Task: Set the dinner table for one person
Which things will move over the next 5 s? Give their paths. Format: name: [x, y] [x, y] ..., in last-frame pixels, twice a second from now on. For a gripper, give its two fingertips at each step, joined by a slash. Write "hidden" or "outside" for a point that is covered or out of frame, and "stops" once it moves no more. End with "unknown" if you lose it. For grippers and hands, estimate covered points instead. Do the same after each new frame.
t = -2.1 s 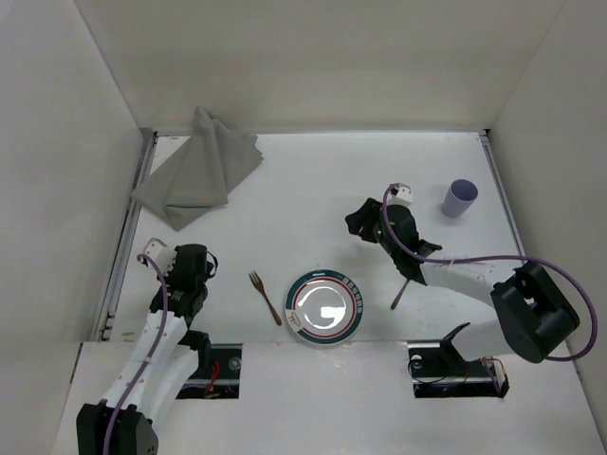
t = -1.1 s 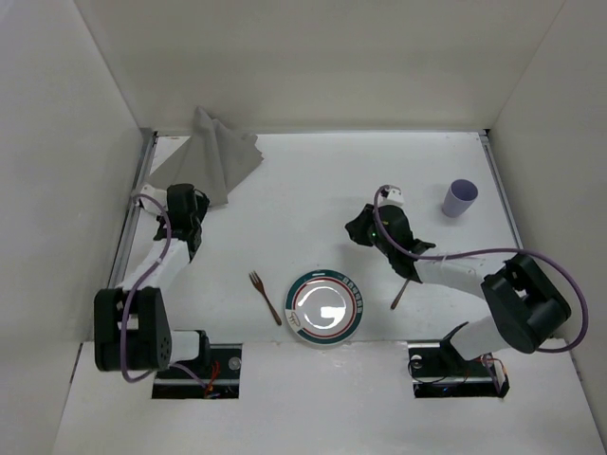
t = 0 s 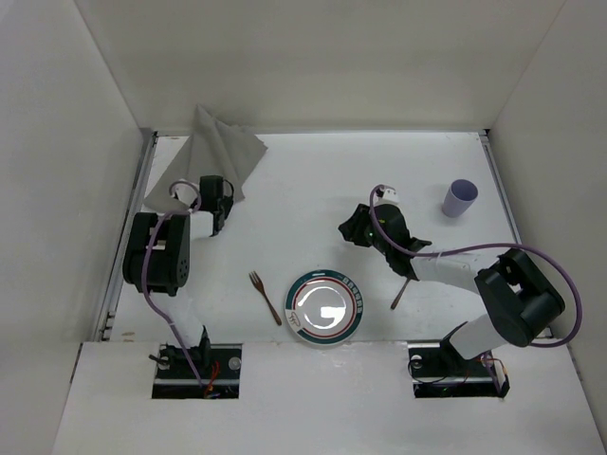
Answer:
grey cloth placemat: [208, 169] [256, 172] [290, 178] [295, 180] [295, 180] [295, 180] [295, 180] [301, 176] [317, 174] [328, 194] [327, 202]
robot's left gripper: [227, 204]/[228, 201] [287, 207]/[289, 205] [322, 222]/[329, 217] [279, 216]/[288, 209] [233, 231]/[243, 220] [234, 227]/[243, 217] [234, 217]/[242, 207] [238, 210]/[239, 208] [245, 211]/[246, 210] [245, 225]/[246, 223] [226, 234]/[234, 224]
robot's right gripper: [340, 226]/[348, 228] [337, 226]/[349, 228] [348, 218]/[362, 224] [344, 220]/[358, 228] [332, 207]/[342, 217] [330, 207]/[337, 217] [327, 202]/[333, 211] [330, 201]/[330, 202] [391, 172]/[392, 172] [402, 233]/[402, 233] [405, 231]/[416, 242]

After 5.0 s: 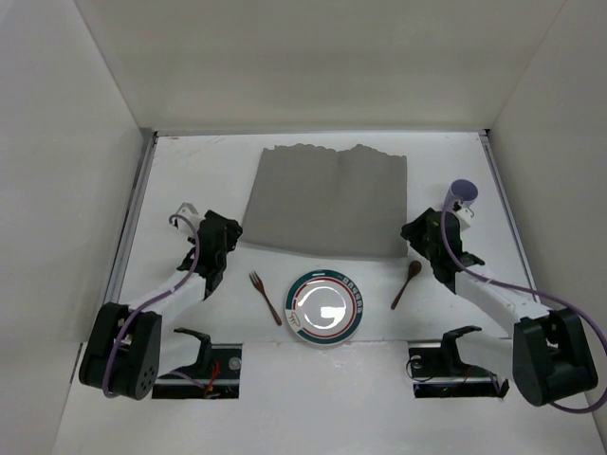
robot's left gripper: [226, 232]/[235, 221] [246, 209]/[260, 200] [247, 208]/[249, 206] [242, 202]/[243, 200] [232, 202]/[239, 195] [252, 228]/[258, 223] [250, 240]/[256, 234] [240, 243]/[249, 234] [237, 246]/[244, 238] [238, 247]/[240, 245] [234, 253]/[236, 250]
robot's right gripper: [404, 227]/[416, 238] [398, 213]/[408, 223] [396, 212]/[397, 213] [396, 199]/[396, 199] [403, 190]/[409, 197] [380, 227]/[380, 227] [382, 233]/[382, 233] [382, 229]/[386, 233] [380, 227]/[387, 233] [380, 237]/[382, 239] [382, 244]/[386, 247]

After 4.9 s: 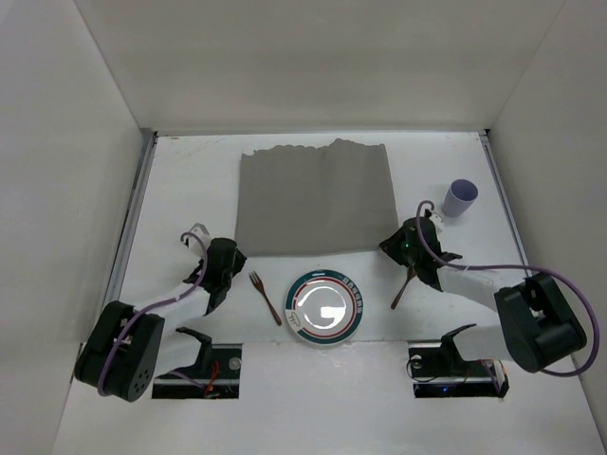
green-rimmed white plate: [323, 306] [323, 306] [323, 306] [319, 301] [316, 235] [318, 190] [315, 195] [317, 201] stops
robot's left gripper: [236, 254]/[238, 252] [221, 243]/[228, 236] [235, 238]/[243, 231] [233, 234]/[241, 227] [230, 228]/[238, 220] [231, 233]/[238, 226] [234, 235]/[242, 228] [236, 236]/[244, 229] [236, 235]/[244, 228] [236, 235]/[244, 227] [250, 237]/[259, 231]
robot's right gripper: [381, 244]/[384, 247] [356, 261]/[370, 265] [347, 293]/[359, 295] [350, 291]/[350, 291] [351, 228]/[351, 228] [345, 189]/[345, 189] [345, 198]/[345, 198] [343, 210]/[351, 214] [341, 210]/[349, 214] [347, 200]/[364, 207] [454, 170]/[460, 177]

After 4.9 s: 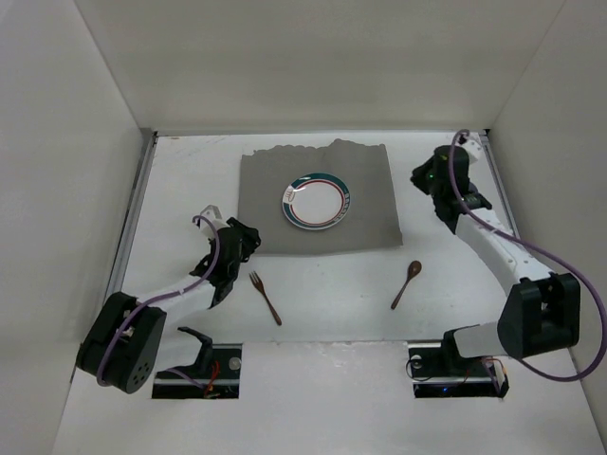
purple cup: hidden [459, 198] [452, 194] [406, 151] [374, 151] [370, 158] stops
robot's left gripper: [247, 236]/[255, 229] [254, 236]/[263, 231] [253, 236]/[263, 231] [253, 237]/[263, 232] [253, 237]/[262, 231] [252, 236]/[262, 231] [252, 236]/[262, 231] [252, 236]/[262, 230] [246, 236]/[258, 228] [224, 222]/[238, 212] [283, 230]/[291, 228]
robot's right gripper: [416, 170]/[416, 171] [482, 187]/[491, 199] [473, 205]/[473, 205] [419, 142]/[419, 142] [387, 152]/[387, 152] [384, 153]/[384, 153] [382, 150]/[394, 153] [392, 156]/[397, 158] [396, 187]/[406, 192] [392, 195]/[397, 199] [403, 193]/[411, 199]

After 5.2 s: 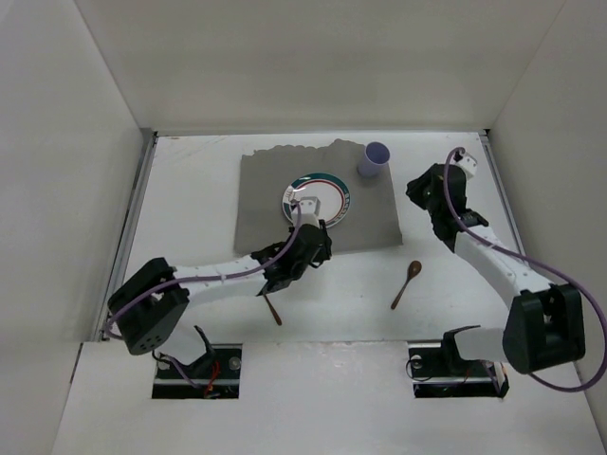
wooden fork: [266, 298] [266, 298] [266, 298] [266, 298] hidden [263, 209] [263, 210] [264, 211] hidden [264, 211] [264, 211]
robot's left gripper: [321, 240]/[329, 240] [298, 254]/[303, 254] [259, 292]/[269, 288] [260, 299]/[267, 295] [258, 288]/[262, 287] [265, 209]/[268, 208] [264, 209]/[267, 209] [257, 211]/[269, 212] [271, 225]/[274, 224] [276, 237]/[284, 236] [272, 235]/[281, 233]
robot's right gripper: [410, 183]/[413, 186] [377, 218]/[379, 219] [353, 233]/[357, 233] [349, 238]/[355, 239] [349, 239]/[355, 239] [348, 240]/[354, 241] [347, 241]/[353, 242] [346, 241]/[355, 242] [367, 238]/[367, 238] [406, 275]/[413, 279] [405, 283]/[409, 285]

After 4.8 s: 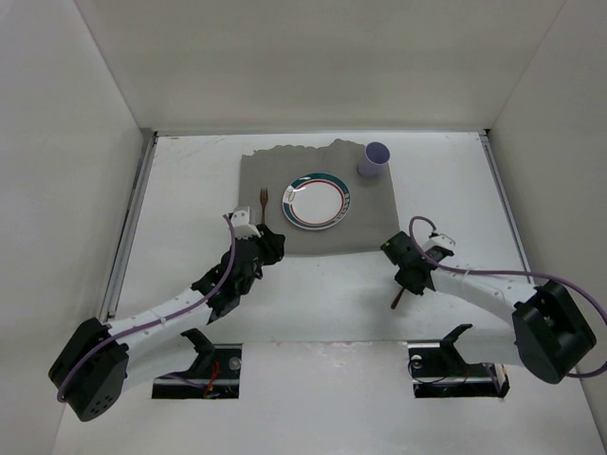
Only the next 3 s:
wooden spoon: [406, 284] [399, 282] [398, 276] [373, 221] [370, 206] stops
robot's left gripper: [274, 236]/[282, 235] [267, 234]/[276, 232] [265, 234]/[275, 232] [262, 236]/[272, 233] [260, 236]/[269, 233] [257, 234]/[267, 231] [245, 235]/[248, 234]
robot's right gripper: [406, 281]/[411, 284] [397, 283]/[399, 285] [400, 277]/[400, 277] [374, 219]/[374, 219] [371, 205]/[371, 205] [366, 206]/[377, 206] [369, 208]/[369, 208]

